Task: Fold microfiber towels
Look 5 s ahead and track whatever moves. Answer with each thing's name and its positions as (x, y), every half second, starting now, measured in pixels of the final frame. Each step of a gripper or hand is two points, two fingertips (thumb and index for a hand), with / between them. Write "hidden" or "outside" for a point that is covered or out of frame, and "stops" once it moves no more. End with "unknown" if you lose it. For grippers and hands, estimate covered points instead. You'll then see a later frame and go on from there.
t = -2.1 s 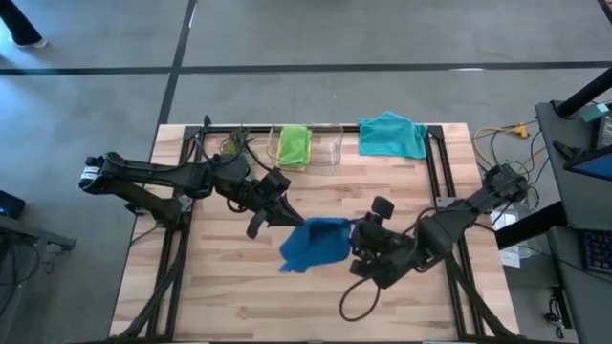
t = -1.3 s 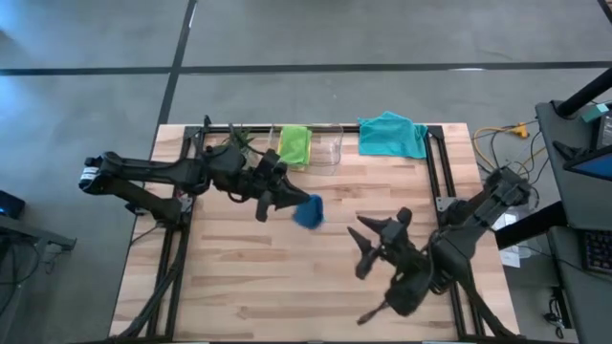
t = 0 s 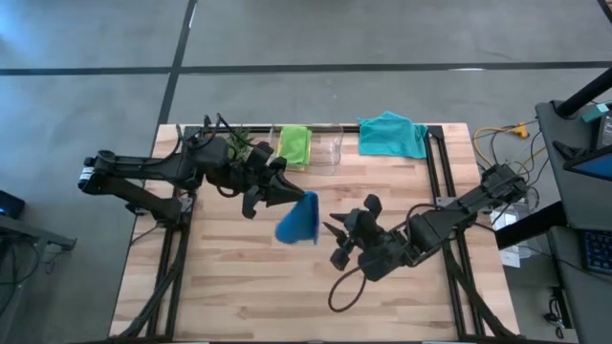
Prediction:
blue microfiber towel: (299, 221) (299, 217) (303, 217) (309, 218) (301, 216) (283, 209) (299, 220) (282, 210) (294, 216) (285, 217) (293, 221)
robot's left gripper: (307, 196)/(307, 196) (306, 197)/(306, 197) (302, 190)/(302, 190) (293, 195)/(293, 195) (287, 191)/(287, 191) (282, 188)/(282, 188) stops
robot's right gripper: (326, 222)/(331, 215) (318, 242)/(326, 229) (313, 225)/(321, 214) (330, 221)/(330, 221) (328, 224)/(329, 222) (313, 216)/(317, 210) (306, 198)/(314, 187) (299, 201)/(306, 189) (297, 199)/(302, 191) (303, 201)/(307, 194) (299, 208)/(303, 202)

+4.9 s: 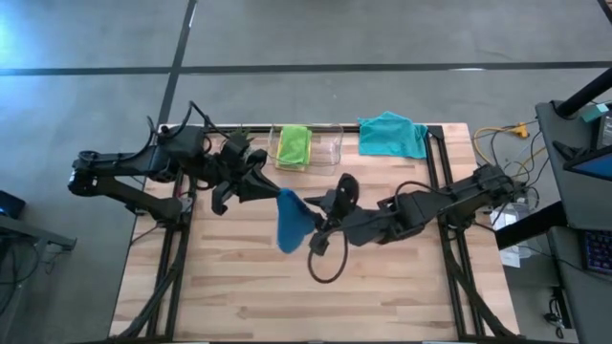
blue microfiber towel: (294, 221) (292, 220) (292, 219) (299, 220) (306, 221) (313, 220) (317, 212) (320, 225) (321, 248) (321, 247) (321, 242)
robot's left gripper: (282, 193)/(282, 193) (280, 191)/(280, 191) (278, 189)/(278, 189) (274, 203)/(274, 203) (274, 210)/(274, 210) (275, 196)/(275, 196) (273, 193)/(273, 193) (281, 263)/(281, 263) (288, 279)/(288, 279) (285, 278)/(285, 278) (284, 258)/(284, 258)
robot's right gripper: (300, 206)/(304, 199) (303, 210)/(307, 204) (311, 214)/(313, 211) (328, 208)/(328, 208) (343, 212)/(343, 212) (354, 187)/(354, 186) (359, 195)/(359, 195) (359, 256)/(359, 256) (352, 279)/(352, 279) (355, 278)/(355, 278) (359, 267)/(359, 267)

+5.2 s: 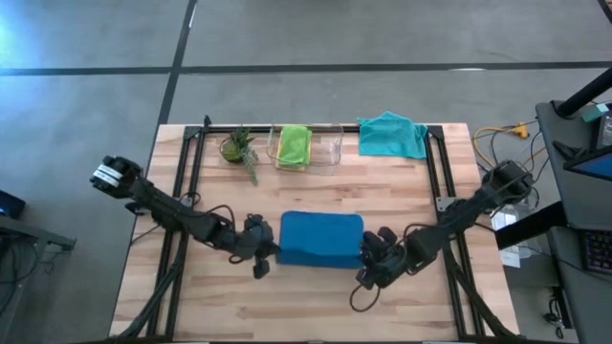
robot's left gripper: (281, 251)/(281, 251) (284, 234)/(284, 234) (286, 220)/(286, 220) (284, 214)/(287, 220) (285, 227)/(288, 236) (295, 228)/(297, 235) (293, 208)/(297, 214) (296, 205)/(299, 211) (294, 232)/(297, 238) (293, 237)/(295, 244) (293, 237)/(296, 243)
robot's right gripper: (357, 258)/(357, 258) (354, 242)/(354, 242) (359, 236)/(360, 236) (364, 230)/(366, 227) (350, 246)/(352, 240) (335, 247)/(336, 245) (335, 255)/(335, 254) (334, 246)/(334, 246) (341, 225)/(341, 225) (346, 227)/(346, 227) (353, 223)/(353, 223)

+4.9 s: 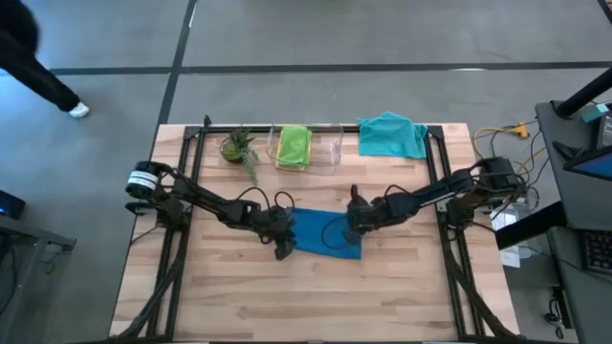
blue microfiber towel: (323, 233) (322, 233) (319, 232) (318, 244) (308, 260) stops
hand on the left: outside (34, 62)/(36, 69) (96, 70)/(94, 76) (186, 87)/(185, 95) (238, 42)/(236, 53) (252, 98)/(248, 105) (260, 42)/(252, 52) (333, 21)/(327, 31) (323, 35)/(319, 43) (286, 59)/(282, 65) (282, 69)/(279, 76)
hand on the right: outside (80, 7)/(87, 13) (165, 5)/(171, 11) (212, 9)/(217, 14) (294, 28)/(298, 34) (343, 39)/(347, 46) (382, 52)/(386, 58) (387, 53)/(390, 59) (396, 64)/(399, 71) (399, 77)/(403, 84) (383, 75)/(386, 82)
robot's left gripper: (293, 236)/(296, 243) (298, 230)/(299, 235) (300, 213)/(300, 213) (288, 242)/(288, 242) (288, 259)/(288, 259) (301, 241)/(301, 241) (289, 247)/(290, 250) (286, 258)/(286, 262) (285, 262)/(285, 266) (279, 275)/(280, 279) (267, 270)/(270, 274)
robot's right gripper: (354, 224)/(354, 224) (351, 231)/(351, 231) (349, 257)/(349, 257) (361, 248)/(361, 248) (356, 240)/(356, 240) (344, 245)/(344, 245) (348, 257)/(348, 257) (346, 251)/(346, 251) (345, 252)/(345, 252) (341, 256)/(341, 256) (336, 264)/(336, 264)

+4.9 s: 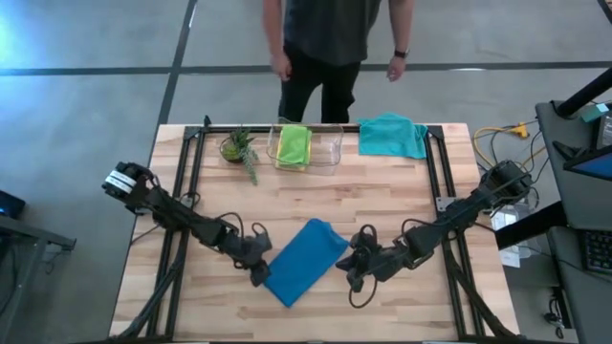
blue microfiber towel: (305, 262) (305, 262) (304, 262) (305, 262) (304, 264) (306, 264) (310, 255) (314, 243) (319, 231) (321, 228) (324, 228)
hand on the left: (289, 73)/(286, 79) (256, 56)/(252, 63) (213, 67)/(207, 75) (255, 63)/(248, 72) (254, 71)/(250, 79) (245, 86)/(241, 92) (255, 84)/(251, 90) (260, 82)/(256, 87) (264, 79)/(260, 85) (275, 56)/(271, 65) (289, 27)/(284, 41)
hand on the right: (388, 75)/(391, 81) (362, 77)/(366, 84) (341, 75)/(346, 82) (341, 73)/(346, 79) (340, 68)/(345, 74) (346, 70)/(350, 77) (352, 75)/(356, 81) (355, 75)/(359, 81) (359, 75)/(363, 80) (371, 70)/(369, 80) (385, 64)/(375, 79)
robot's left gripper: (268, 270)/(270, 274) (266, 268)/(269, 272) (261, 265)/(266, 271) (263, 275)/(267, 280) (267, 281)/(267, 281) (277, 284)/(277, 284) (295, 267)/(295, 267) (304, 241)/(304, 241) (306, 222)/(306, 222) (329, 217)/(329, 217) (328, 216)/(330, 217)
robot's right gripper: (336, 264)/(336, 264) (337, 267)/(337, 267) (337, 267)/(337, 267) (337, 268)/(337, 268) (329, 265)/(329, 265) (317, 271)/(317, 271) (318, 266)/(318, 266) (345, 263)/(345, 263) (356, 275)/(356, 275) (352, 262)/(352, 262) (358, 273)/(358, 273)

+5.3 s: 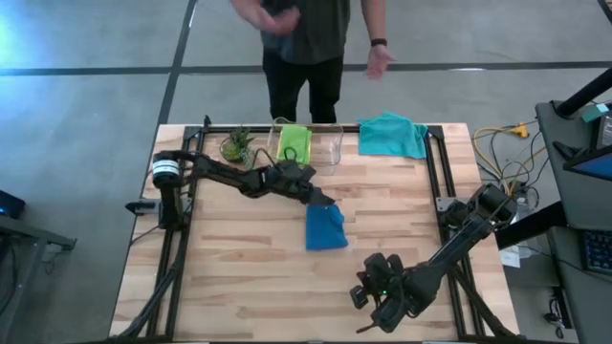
blue microfiber towel: (325, 227) (325, 227) (325, 227) (325, 227) (322, 224) (319, 221) (315, 217) (308, 213) stops
hand on the left: (296, 11)/(292, 27) (257, 65)/(252, 72) (275, 69)/(272, 76) (260, 42)/(255, 49) (248, 58)/(244, 64) (236, 73)/(233, 80) (245, 74)/(242, 81) (258, 58)/(255, 64) (290, 54)/(286, 60) (326, 54)/(321, 60) (348, 54)/(342, 60)
hand on the right: (394, 60)/(379, 78) (365, 59)/(370, 64) (374, 72)/(378, 79) (372, 63)/(377, 68) (353, 60)/(359, 66) (334, 58)/(340, 64) (319, 39)/(325, 45) (312, 11)/(316, 15) outside outside outside
robot's left gripper: (329, 202)/(335, 204) (310, 221)/(314, 229) (311, 212)/(315, 223) (311, 212)/(315, 222) (302, 208)/(307, 218) (306, 208)/(310, 219) (291, 205)/(296, 216) (287, 193)/(292, 205) (265, 211)/(270, 222) (257, 230)/(262, 239) (261, 232)/(266, 241)
robot's right gripper: (357, 273)/(357, 273) (324, 250)/(324, 250) (330, 217)/(330, 217) (331, 216)/(331, 216) (339, 206)/(339, 206) (323, 212)/(323, 212) (329, 211)/(329, 211) (314, 221)/(314, 221) (306, 240)/(305, 230) (307, 236)/(306, 225) (313, 239)/(312, 228)

